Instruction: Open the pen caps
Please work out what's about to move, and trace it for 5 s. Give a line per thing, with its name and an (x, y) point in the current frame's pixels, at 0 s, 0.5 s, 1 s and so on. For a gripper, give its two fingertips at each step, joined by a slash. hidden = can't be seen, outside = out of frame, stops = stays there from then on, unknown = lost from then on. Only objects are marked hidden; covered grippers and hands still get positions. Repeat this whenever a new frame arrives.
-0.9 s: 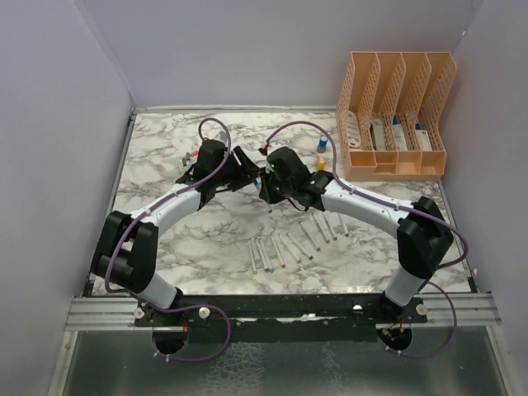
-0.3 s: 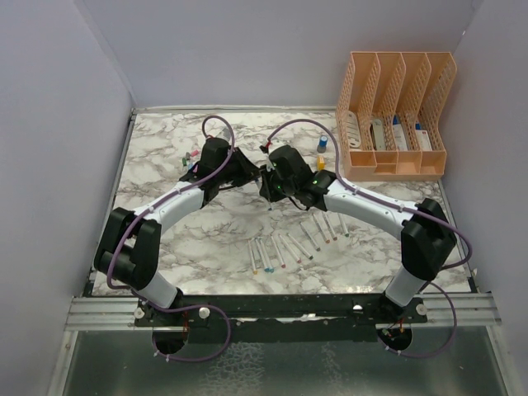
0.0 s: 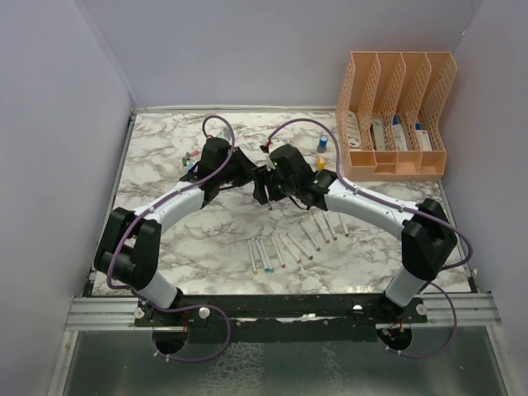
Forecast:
white pen with blue tip: (266, 196) (268, 194) (270, 193) (288, 213) (306, 210) (344, 197) (360, 207) (359, 211) (356, 217) stops
blue pen cap: hidden hidden hidden (238, 141) (239, 171) (232, 177) (227, 185) stops
robot's left gripper: (262, 174)/(264, 172) (267, 169)/(269, 168) (267, 169)/(269, 167) (240, 137)/(242, 136) (238, 167)/(240, 165) (234, 173)/(236, 172) (230, 182)/(233, 181) (227, 181)/(235, 177) (227, 165)/(235, 162) (221, 164)/(241, 155) (207, 163)/(231, 152)
robot's right gripper: (255, 195)/(270, 188) (257, 189)/(266, 186) (261, 187)/(263, 186) (280, 207)/(282, 206) (301, 204)/(303, 203) (341, 192)/(344, 192) (357, 203)/(360, 204) (357, 209)/(359, 209) (353, 213)/(360, 214) (349, 206)/(364, 208) (352, 173)/(380, 180)

